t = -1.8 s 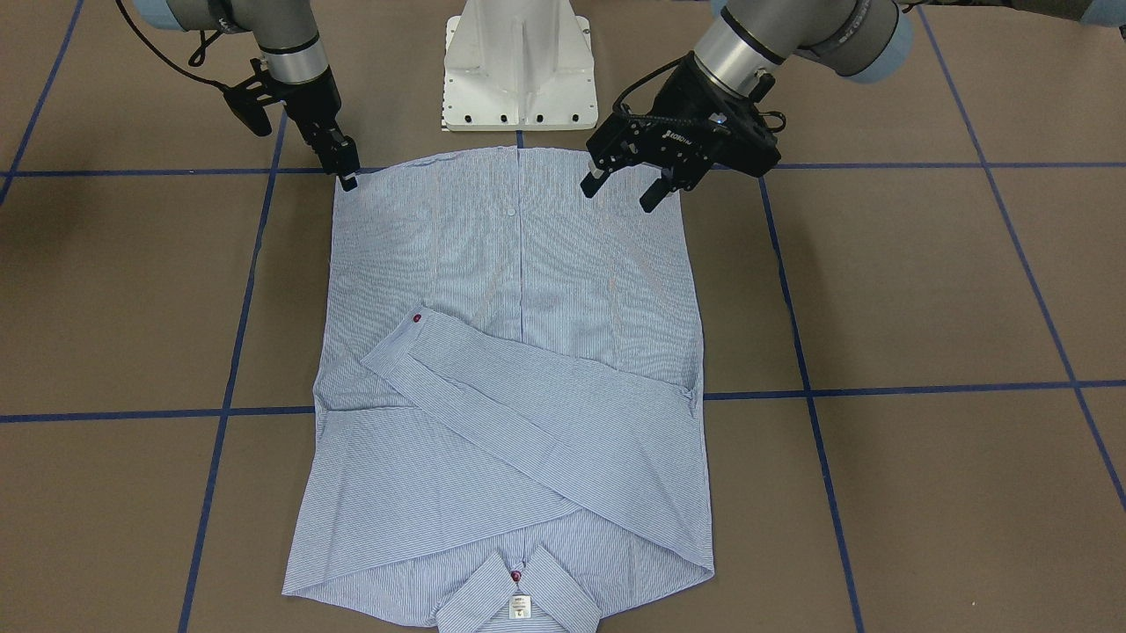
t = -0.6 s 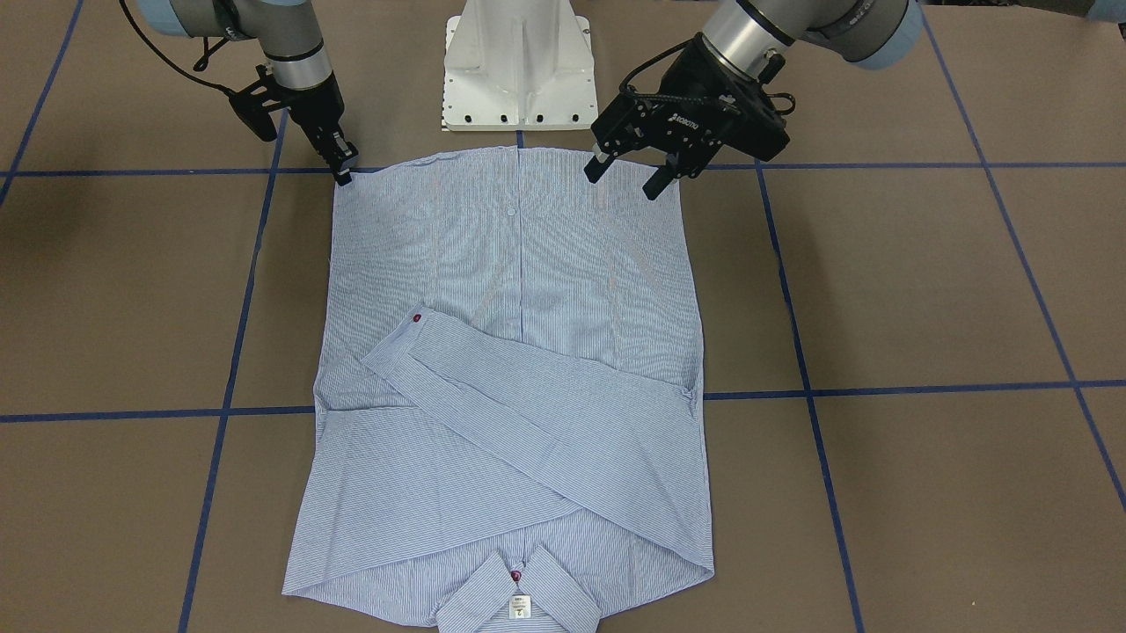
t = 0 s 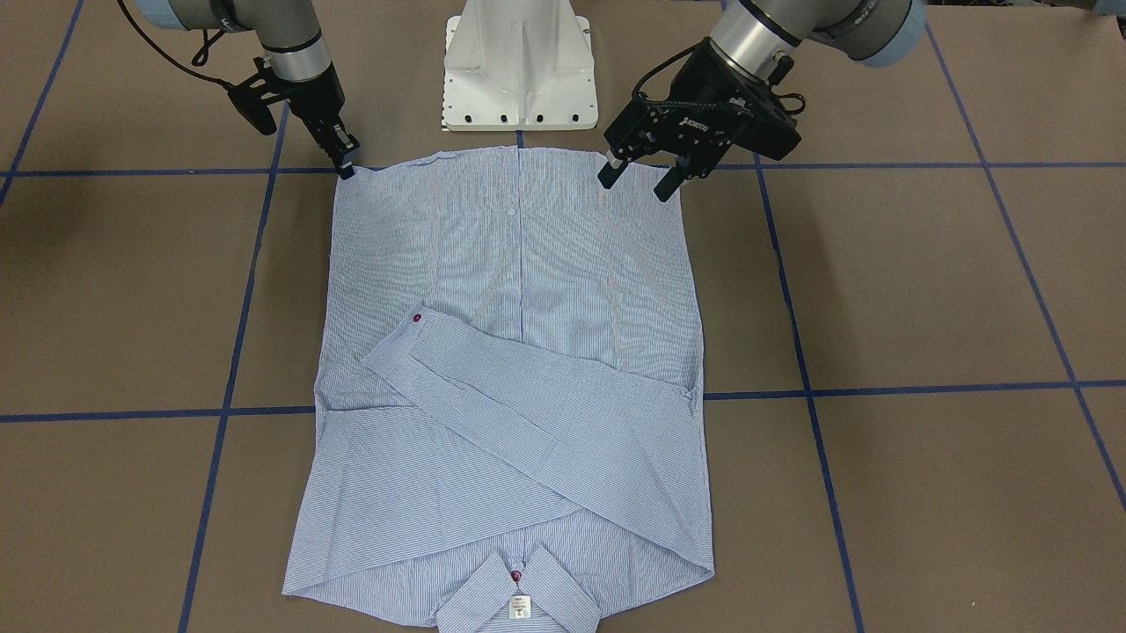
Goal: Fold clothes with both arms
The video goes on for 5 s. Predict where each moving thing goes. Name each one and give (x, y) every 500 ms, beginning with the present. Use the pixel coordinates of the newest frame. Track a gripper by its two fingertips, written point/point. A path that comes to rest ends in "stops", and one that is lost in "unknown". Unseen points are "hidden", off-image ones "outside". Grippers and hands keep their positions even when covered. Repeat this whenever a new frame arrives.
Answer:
light blue striped shirt: (510, 394) (510, 391) (510, 390) (509, 389) (509, 389) (509, 389) (509, 389) (509, 389) (509, 386) (509, 377) (510, 369)
robot's left gripper: (656, 198)/(605, 185) (674, 180)/(629, 178) (673, 166)/(633, 171) (681, 167)/(643, 176) (687, 168)/(651, 177) (685, 169)/(653, 178) (683, 171)/(655, 179) (680, 173)/(658, 180) (672, 178)/(670, 179) (667, 160)/(666, 160) (650, 131)/(649, 131)

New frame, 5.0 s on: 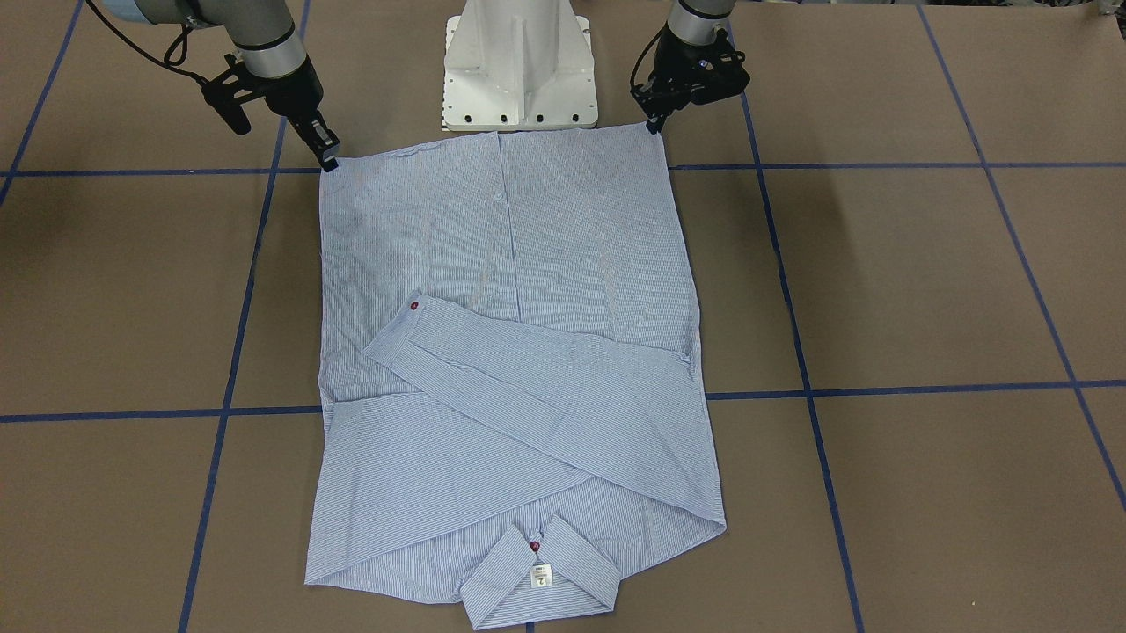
light blue striped shirt: (510, 369) (510, 364) (510, 365) (510, 367) (511, 377) (513, 399) (516, 422) (517, 439) (517, 446) (517, 453) (517, 457)
robot's left gripper: (651, 132)/(650, 132) (653, 135)/(652, 135) (671, 143)/(670, 143) (697, 133)/(697, 133) (700, 149)/(699, 149) (700, 217)/(700, 217) (719, 292)/(718, 293) (734, 376)/(733, 376) (753, 441)/(752, 441) (742, 481)/(741, 482) (746, 501)/(745, 501)
robot's right gripper: (332, 170)/(332, 169) (324, 182)/(323, 181) (301, 197)/(300, 196) (282, 193)/(281, 193) (290, 216)/(290, 215) (296, 245)/(296, 244) (289, 304)/(289, 303) (278, 398)/(278, 397) (283, 476)/(283, 475) (293, 514)/(292, 513) (295, 525)/(295, 524)

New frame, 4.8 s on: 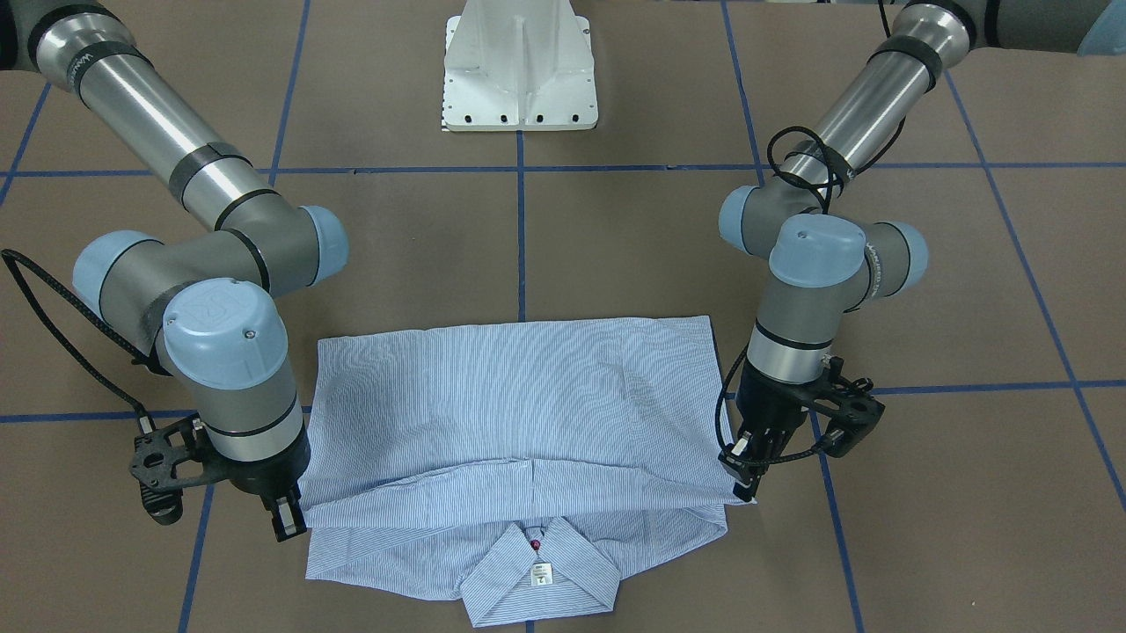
light blue striped shirt: (517, 457) (517, 457) (517, 457) (517, 457) (517, 457) (517, 457) (517, 457) (512, 440) (483, 373) (444, 287) (429, 255)
robot's left gripper: (743, 496)/(742, 497) (752, 500)/(741, 508) (762, 480)/(728, 502) (760, 459)/(726, 477) (766, 457)/(731, 474) (778, 455)/(745, 472) (794, 452)/(763, 468) (800, 455)/(768, 471) (745, 420)/(711, 430) (694, 358)/(659, 363) (658, 277)/(625, 283)
robot's right gripper: (292, 521)/(292, 520) (300, 532)/(298, 526) (318, 534)/(304, 492) (335, 416)/(313, 371) (341, 363)/(319, 324) (347, 360)/(328, 330) (340, 364)/(333, 352) (338, 339)/(338, 338) (363, 204)/(362, 204) (367, 102)/(366, 101) (375, 93)/(353, 74)

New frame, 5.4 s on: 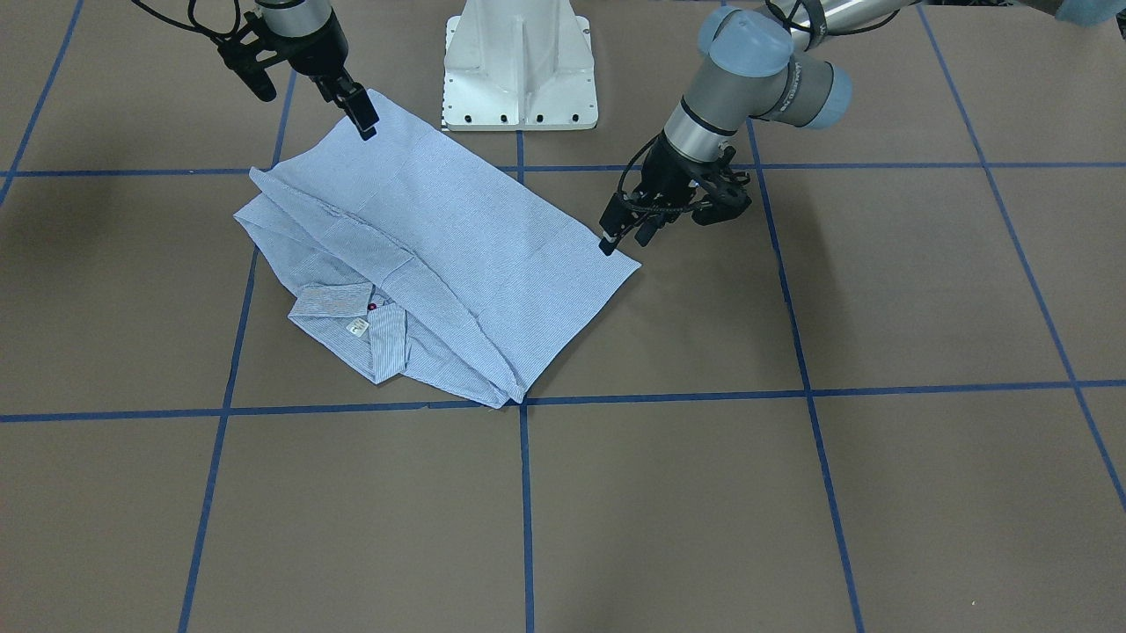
light blue striped shirt: (429, 255) (429, 255) (429, 255) (441, 266) (464, 288) (483, 316) (501, 348) (507, 359) stops
robot's left gripper: (637, 246)/(604, 253) (631, 251)/(601, 260) (625, 257)/(601, 264) (618, 266)/(614, 267) (638, 318)/(638, 318) (641, 440)/(641, 440) (622, 502)/(620, 503) (664, 442)/(616, 448) (716, 366)/(666, 365) (726, 355)/(677, 352) (727, 355)/(678, 353)
robot's right gripper: (370, 135)/(335, 100) (367, 174)/(335, 139) (368, 183)/(335, 147) (367, 185)/(335, 150) (368, 186)/(335, 150) (372, 187)/(339, 152) (379, 188)/(346, 153) (432, 193)/(391, 165) (458, 174)/(402, 161) (464, 183)/(408, 183) (453, 184)/(399, 188)

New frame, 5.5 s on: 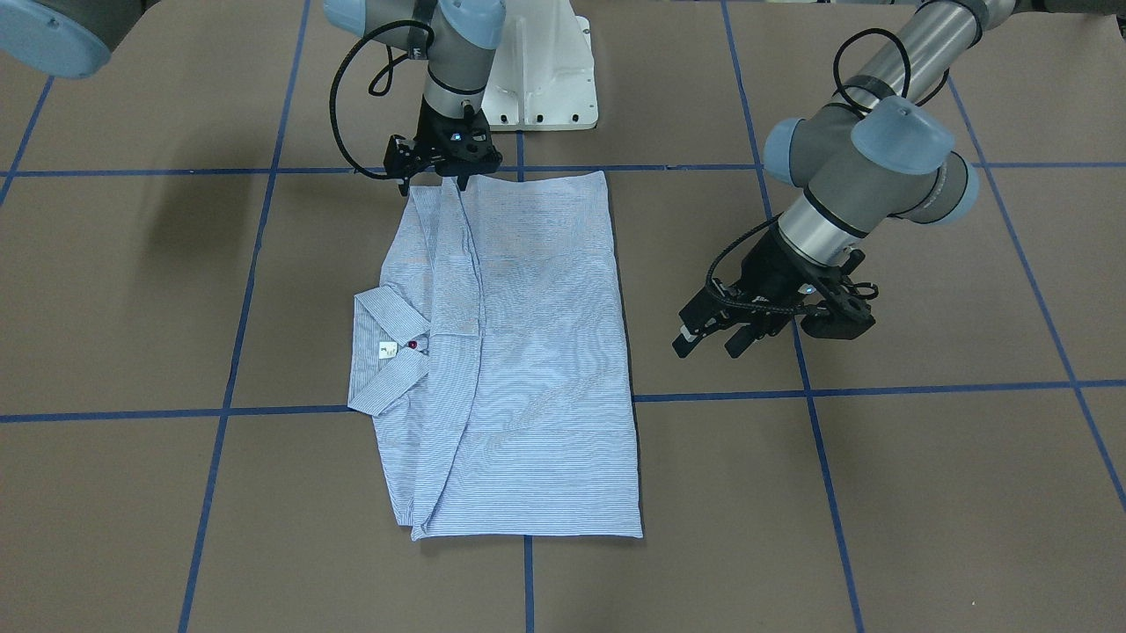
robot's left gripper: (727, 355)/(678, 353) (727, 355)/(678, 354) (726, 354)/(678, 353) (725, 351)/(676, 350) (724, 350)/(675, 347) (724, 347)/(677, 345) (728, 345)/(681, 343) (730, 343)/(683, 341) (732, 338)/(685, 335) (730, 331)/(683, 325) (733, 323)/(685, 315)
robot's right gripper: (459, 188)/(406, 193) (457, 195)/(403, 200) (441, 214)/(387, 220) (398, 230)/(341, 238) (380, 230)/(319, 236) (404, 236)/(342, 243) (435, 272)/(376, 280) (411, 312)/(349, 322) (352, 321)/(284, 331) (365, 300)/(296, 297) (405, 280)/(352, 254)

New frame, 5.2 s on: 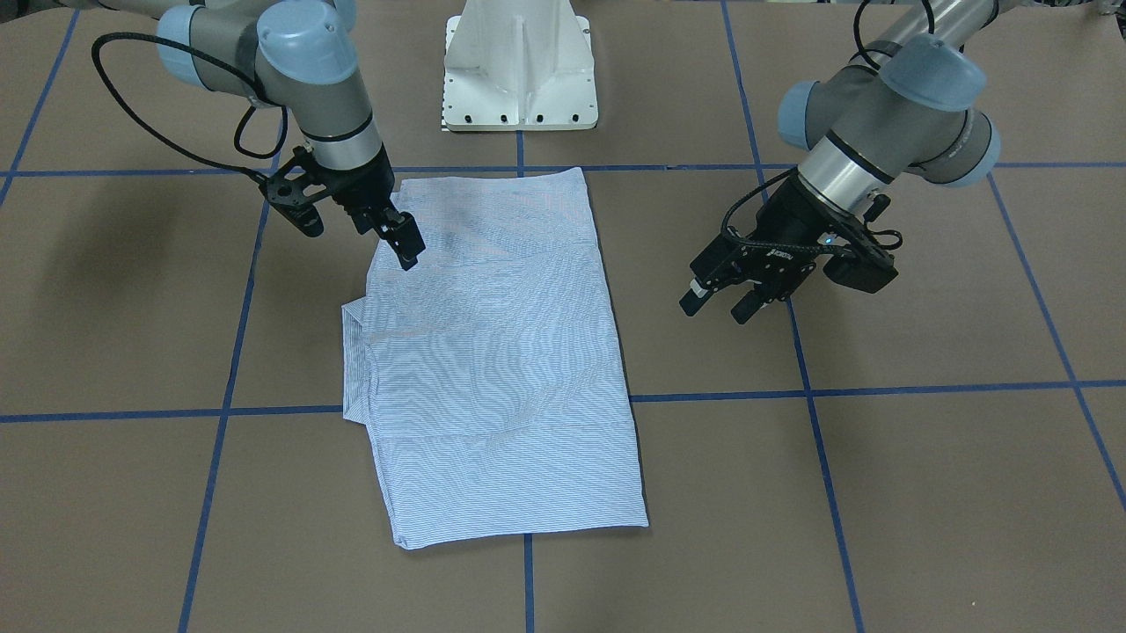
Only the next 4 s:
robot's right gripper: (410, 266)/(369, 233) (415, 231)/(391, 193) (417, 223)/(393, 188) (403, 230)/(384, 199) (413, 213)/(393, 185) (415, 210)/(396, 184) (410, 216)/(392, 192) (407, 217)/(392, 197) (402, 207)/(401, 205)

